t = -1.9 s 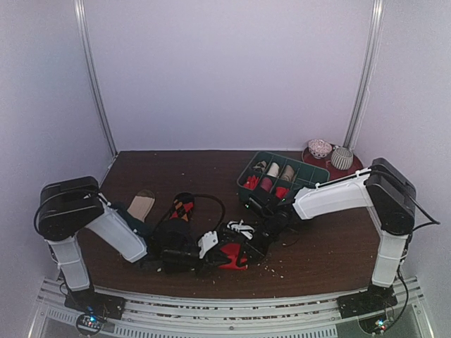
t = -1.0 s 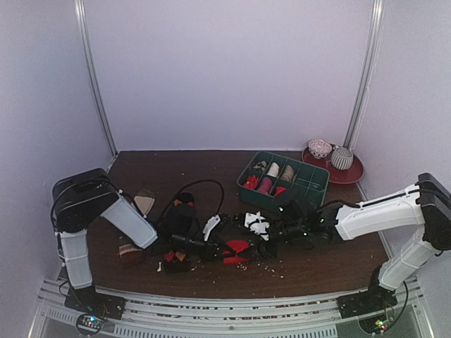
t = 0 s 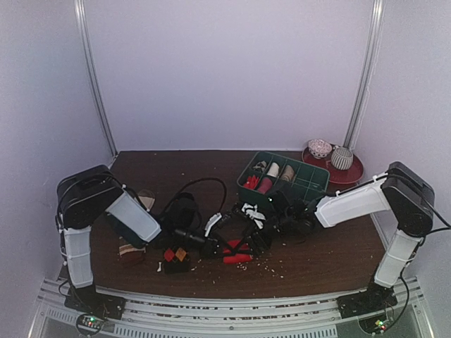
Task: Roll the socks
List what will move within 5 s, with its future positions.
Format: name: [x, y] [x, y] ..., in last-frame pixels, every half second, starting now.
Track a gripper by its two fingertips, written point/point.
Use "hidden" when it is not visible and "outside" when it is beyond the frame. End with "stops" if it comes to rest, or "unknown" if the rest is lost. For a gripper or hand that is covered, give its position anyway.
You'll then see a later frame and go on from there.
red sock: [237, 251] [237, 252] [237, 253] [237, 252] [251, 230] [290, 174] [301, 165] [304, 173] [304, 180] [303, 184] [301, 186]
left gripper: [235, 254]/[235, 251] [236, 254]/[235, 251] [236, 254]/[235, 251] [231, 249]/[231, 245] [215, 231]/[219, 223] [195, 206]/[202, 185] [189, 201]/[198, 179] [189, 204]/[198, 183] [190, 208]/[201, 187] [190, 211]/[203, 191] [190, 214]/[204, 194]
right gripper: [235, 250]/[242, 254] [239, 254]/[243, 257] [239, 255]/[243, 258] [239, 253]/[242, 256] [252, 230]/[255, 235] [290, 175]/[294, 183] [300, 166]/[304, 175] [301, 173]/[305, 181] [300, 179]/[305, 188] [299, 182]/[304, 191] [297, 183]/[303, 191]

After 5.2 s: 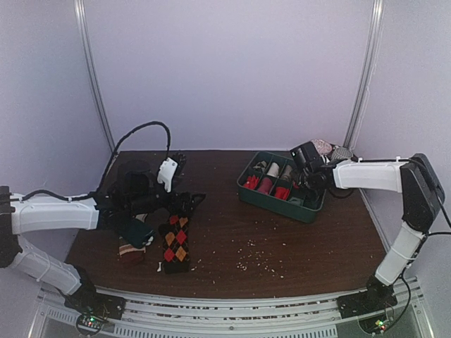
red sock: [300, 187] [297, 192] [296, 197] [296, 197] [296, 198] [296, 198] [297, 198] [301, 198] [302, 198] [303, 199] [307, 201]
green divided tray: [283, 186] [283, 186] [283, 186] [283, 186] [283, 186] [283, 186] [284, 186] [287, 187] [288, 187] [288, 187] [291, 189]
left gripper: [190, 215]/[205, 196] [190, 215]/[205, 196] [190, 216]/[206, 198] [189, 218]/[205, 200] [189, 219]/[205, 201] [189, 219]/[206, 202] [189, 220]/[206, 202] [189, 220]/[206, 202] [189, 220]/[207, 203] [192, 222]/[210, 205] [195, 220]/[212, 204]
right gripper: [297, 183]/[303, 192] [297, 191]/[304, 198] [295, 194]/[303, 202] [296, 195]/[303, 203] [296, 195]/[304, 203] [296, 196]/[304, 203] [297, 196]/[305, 202] [300, 194]/[309, 202] [301, 194]/[310, 202] [303, 194]/[313, 202] [304, 194]/[317, 202]

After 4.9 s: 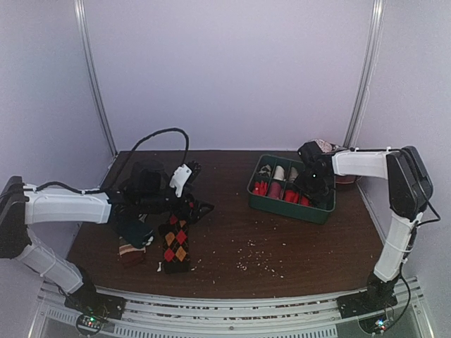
black argyle sock: [178, 233] [178, 233] [178, 233] [178, 233] [178, 233] [195, 228] [212, 231] stops
left gripper: [195, 222]/[214, 207] [192, 211]/[207, 193] [182, 199]/[188, 178] [161, 214]/[165, 196] [144, 224]/[149, 205] [148, 225]/[153, 207] [166, 231]/[173, 213] [175, 250]/[191, 231] [177, 268]/[196, 251] [181, 272]/[199, 255] [183, 276]/[203, 265]
right gripper: [304, 195]/[316, 204] [299, 189]/[313, 197] [264, 193]/[274, 197] [185, 231]/[202, 239] [172, 247]/[186, 254] [185, 241]/[192, 247] [206, 248]/[216, 254] [225, 266]/[247, 273] [219, 276]/[239, 281] [210, 268]/[225, 273] [208, 262]/[215, 265]

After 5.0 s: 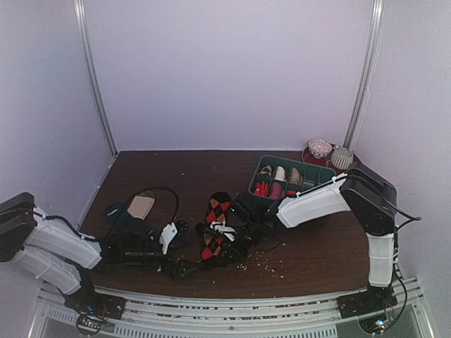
black argyle sock: [214, 230] [219, 232] [220, 234] [220, 234] [220, 234] [219, 234] [219, 234] [222, 237] [224, 240] stops
left gripper: [182, 276]/[202, 265] [200, 283]/[217, 274] [209, 273]/[219, 268] [214, 269]/[219, 265] [216, 267]/[218, 263] [216, 266]/[218, 263] [203, 268]/[211, 263] [186, 275]/[204, 265] [201, 278]/[216, 268] [216, 270]/[223, 265] [222, 268]/[224, 264]
right gripper: [207, 262]/[214, 265] [220, 263]/[224, 265] [222, 265]/[225, 267] [222, 259]/[233, 263] [222, 258]/[240, 263] [220, 264]/[237, 268] [218, 263]/[228, 267] [221, 265]/[225, 268] [223, 270]/[225, 272] [225, 269]/[228, 271] [231, 257]/[245, 262]

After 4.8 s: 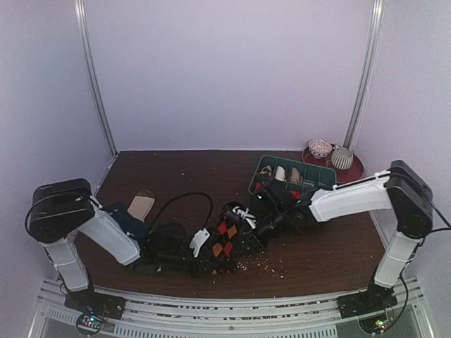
left gripper: [222, 268]/[224, 264] [222, 268]/[224, 264] [219, 268]/[222, 264] [199, 272]/[210, 265] [182, 276]/[201, 266] [193, 279]/[211, 270] [204, 282]/[221, 274] [214, 275]/[221, 270] [219, 270]/[221, 267] stops
right gripper: [233, 254]/[247, 258] [228, 264]/[243, 269] [223, 272]/[239, 278] [223, 269]/[233, 273] [223, 266]/[226, 268] [224, 267]/[228, 270] [226, 269]/[230, 271] [233, 261]/[242, 265] [236, 263]/[252, 269] [231, 273]/[250, 279] [226, 271]/[243, 279]

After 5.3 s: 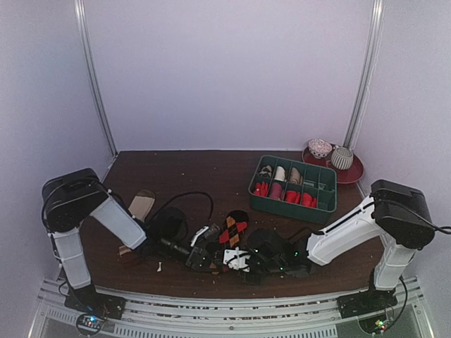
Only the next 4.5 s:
left gripper: [219, 270]/[221, 267] [188, 266]/[204, 257] [196, 279]/[214, 271] [208, 280]/[221, 274] [220, 276]/[228, 271] [225, 268]/[227, 264] [225, 267]/[228, 263] [224, 266]/[226, 263] [207, 264]/[219, 257] [206, 269]/[220, 262]
right gripper: [225, 270]/[242, 277] [225, 265]/[231, 268] [226, 272]/[230, 275] [229, 273]/[232, 275] [232, 272]/[235, 274] [241, 258]/[255, 263] [236, 267]/[252, 275] [231, 269]/[246, 277] [228, 264]/[237, 269] [228, 263]/[233, 266]

